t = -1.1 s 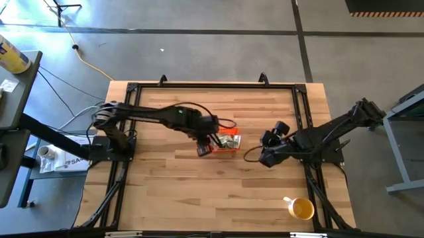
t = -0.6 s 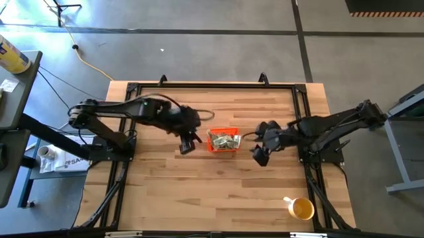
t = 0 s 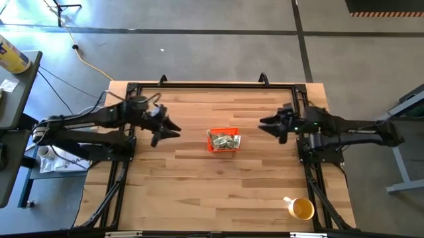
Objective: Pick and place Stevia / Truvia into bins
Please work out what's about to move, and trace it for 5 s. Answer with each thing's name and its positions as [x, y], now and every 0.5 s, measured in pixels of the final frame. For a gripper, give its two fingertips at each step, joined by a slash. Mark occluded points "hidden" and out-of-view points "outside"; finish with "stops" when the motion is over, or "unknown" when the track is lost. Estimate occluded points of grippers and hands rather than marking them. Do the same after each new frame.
robot's left gripper: [182, 131]/[181, 136] [174, 119]/[175, 123] [178, 120]/[178, 126] [179, 119]/[178, 124] [177, 122]/[176, 127] [175, 124]/[174, 130] [177, 128]/[176, 133] [177, 134]/[177, 138] stops
robot's right gripper: [258, 128]/[258, 122] [266, 123]/[267, 118] [266, 128]/[267, 121] [266, 128]/[266, 121] [271, 129]/[270, 122] [275, 130]/[275, 123] [274, 127]/[275, 121] stops

